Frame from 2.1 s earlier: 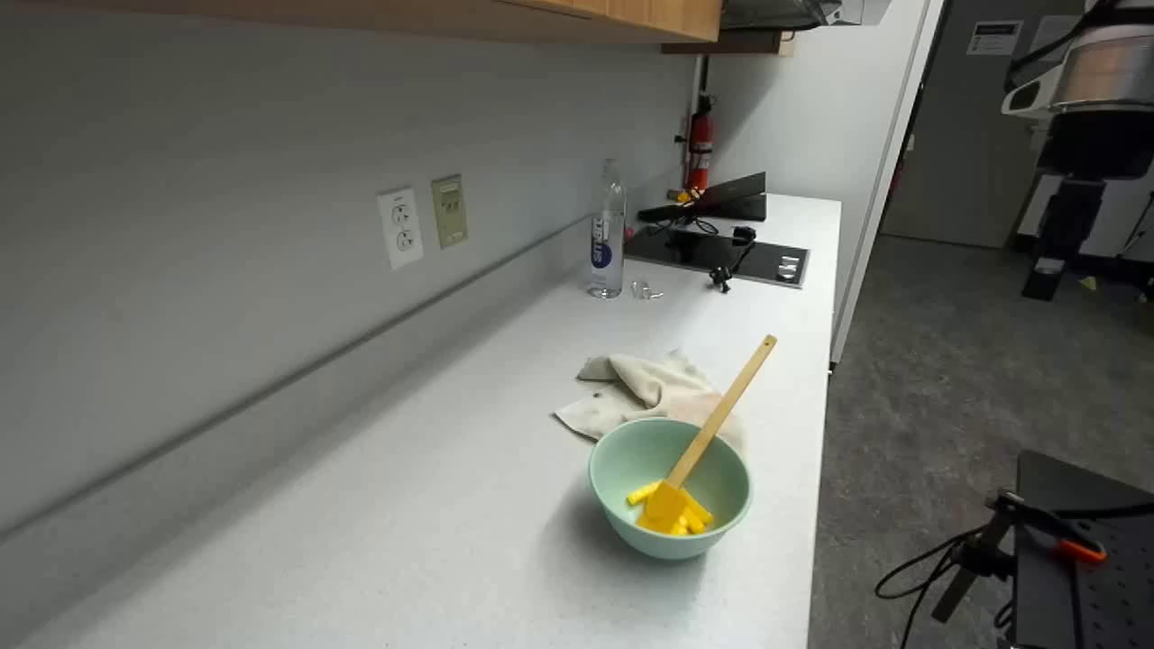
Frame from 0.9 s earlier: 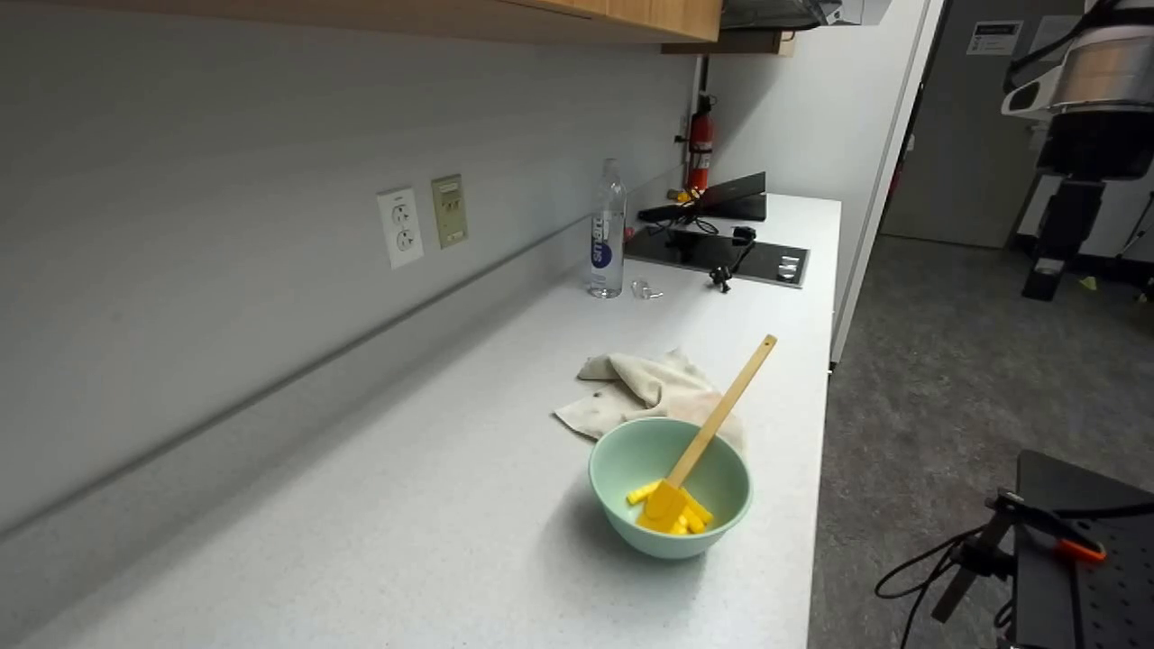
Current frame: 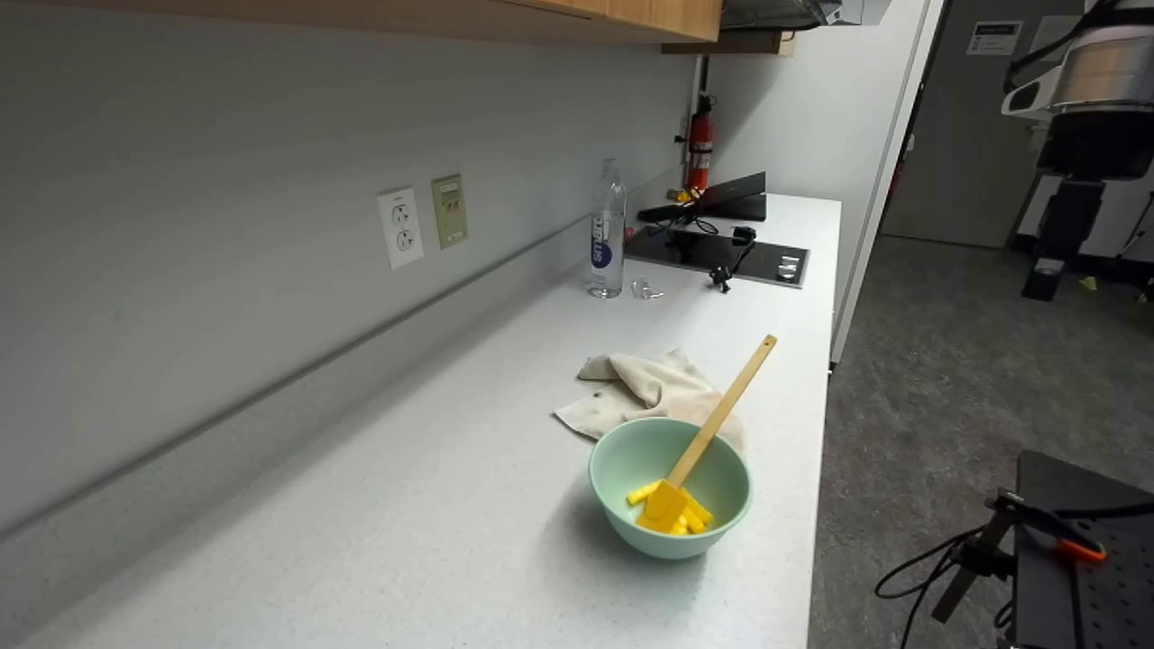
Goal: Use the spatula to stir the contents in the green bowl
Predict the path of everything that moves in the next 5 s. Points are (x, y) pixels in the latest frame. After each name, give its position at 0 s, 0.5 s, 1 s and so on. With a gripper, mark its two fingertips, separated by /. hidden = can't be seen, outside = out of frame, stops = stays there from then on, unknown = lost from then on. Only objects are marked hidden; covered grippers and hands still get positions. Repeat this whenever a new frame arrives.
gripper: (1041, 289)/(1038, 298) (1039, 291)/(1037, 301) (1023, 298)/(1022, 317) (1017, 303)/(1017, 324) (982, 305)/(977, 321) (880, 311)/(862, 322) (847, 320)/(824, 335) (819, 296)/(773, 300) (809, 297)/(747, 299) (810, 296)/(747, 298) (827, 282)/(760, 285)

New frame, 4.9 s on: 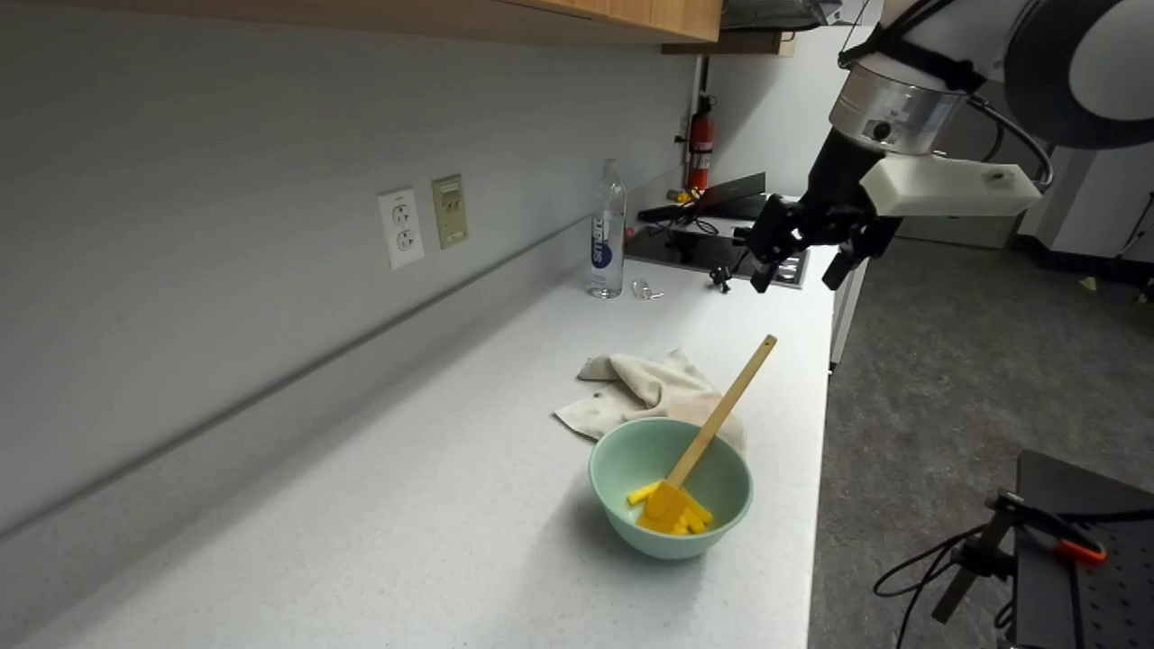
yellow spatula with wooden handle: (703, 443) (703, 443) (703, 443) (703, 443) (703, 443) (703, 443) (701, 443) (689, 439) (679, 432) (660, 424) (652, 421)
gripper: (826, 284)/(760, 287) (803, 311)/(732, 309) (783, 347)/(708, 338) (795, 352)/(718, 338) (797, 365)/(722, 343) (785, 373)/(716, 349) (766, 378)/(712, 359) (736, 368)/(721, 363) (724, 351)/(713, 346) (699, 320)/(687, 315) (690, 322)/(678, 318)

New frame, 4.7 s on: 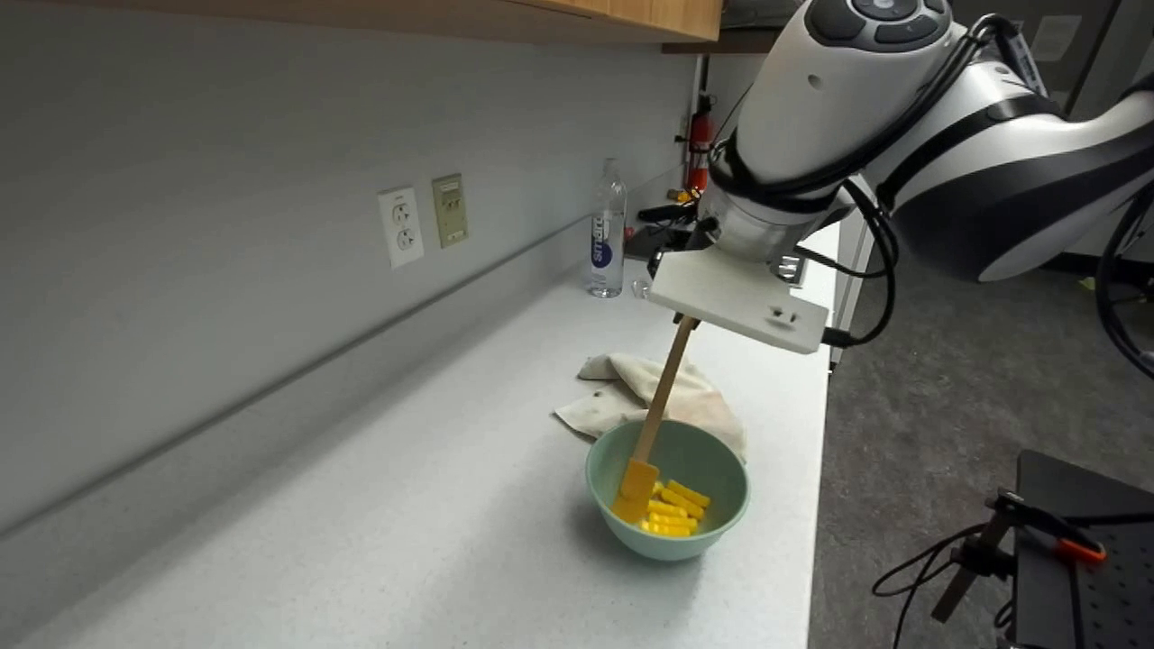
yellow spatula with wooden handle: (651, 420) (654, 422) (656, 424) (659, 424) (665, 418) (672, 412) (674, 414) (672, 424) (671, 430) (670, 407) (669, 384)
yellow toy fries: (673, 510) (673, 510) (674, 510) (673, 510) (665, 509) (658, 507) (654, 507) (653, 508) (652, 507) (650, 495) (647, 483)
gripper: (691, 321)/(678, 317) (692, 313)/(679, 310) (690, 305)/(677, 302) (681, 322)/(668, 318) (691, 321)/(678, 318) (704, 316)/(691, 313) (697, 296)/(684, 292) (698, 302)/(685, 298) (700, 321)/(687, 317) (703, 328)/(690, 324) (698, 291)/(686, 287)

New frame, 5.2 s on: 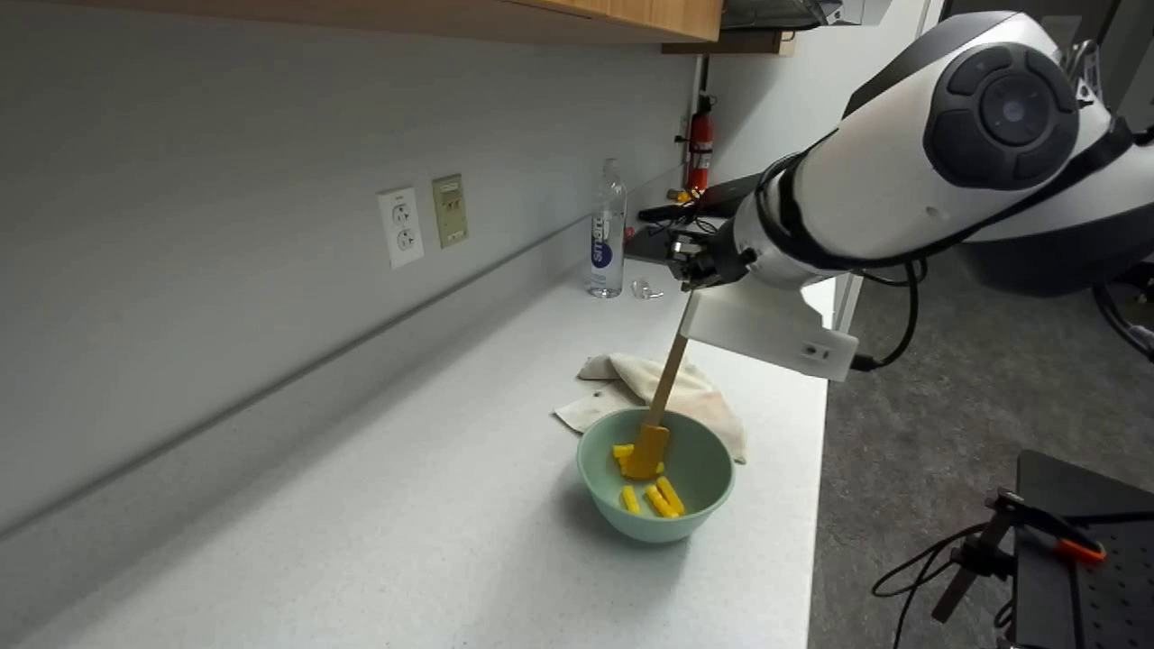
yellow spatula with wooden handle: (667, 382) (661, 417) (674, 431) (675, 438) (676, 444) (676, 448) (674, 415) (672, 387) (671, 381) (672, 395) (674, 413)
green bowl: (656, 476) (652, 479) (647, 494) (645, 501) (644, 507) (642, 513) (648, 507) (654, 500) stops
yellow toy fries: (647, 485) (643, 497) (637, 514) (633, 522) (629, 530) (626, 537) (632, 530) (637, 523) (641, 513) (648, 517) (655, 523)
gripper: (697, 288)/(685, 284) (687, 312)/(674, 308) (695, 324)/(682, 320) (701, 296)/(689, 292) (689, 316)/(677, 311) (694, 340)/(681, 336) (700, 310)/(688, 306) (704, 283)/(693, 279) (705, 279)/(693, 275) (700, 304)/(688, 300) (694, 331)/(681, 326)

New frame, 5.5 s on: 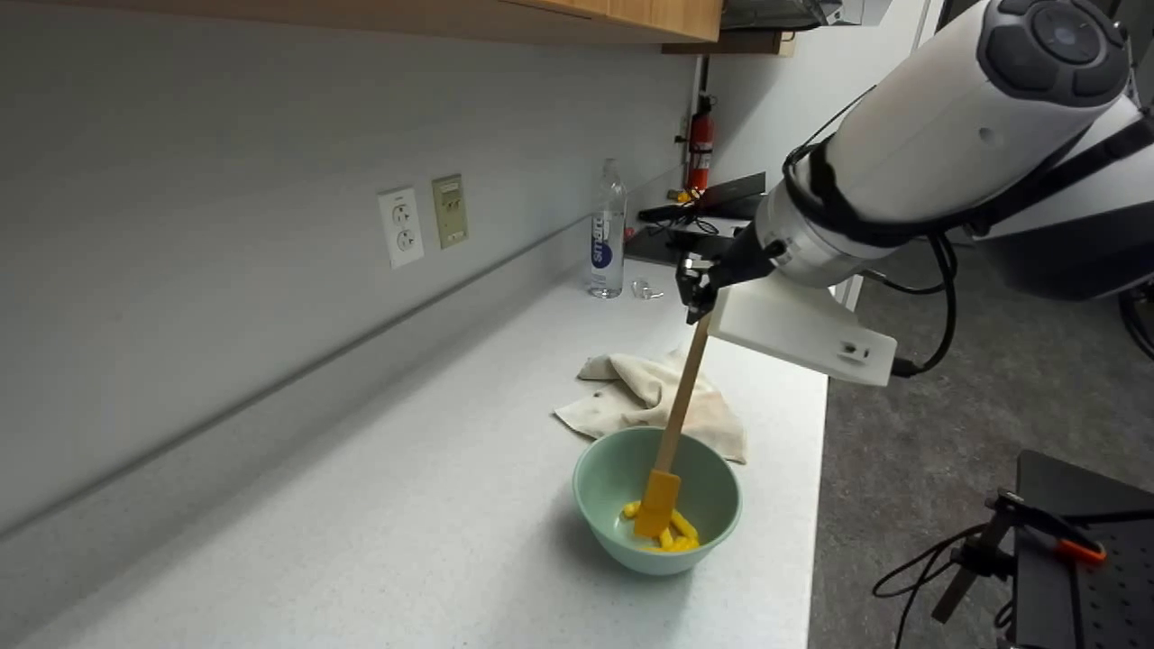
yellow spatula with wooden handle: (676, 429) (668, 376) (668, 371) (671, 391) (675, 411) (674, 415) stops
green bowl: (656, 499) (654, 482) stops
yellow toy fries: (662, 528) (654, 504) stops
gripper: (703, 322)/(690, 317) (704, 276)/(692, 271) (707, 265)/(695, 260) (701, 315)/(689, 311) (705, 314)/(693, 311) (713, 316)/(690, 309) (738, 321)/(676, 299) (758, 305)/(685, 278) (805, 271)/(731, 234) (843, 239)/(770, 187) (853, 240)/(780, 184)

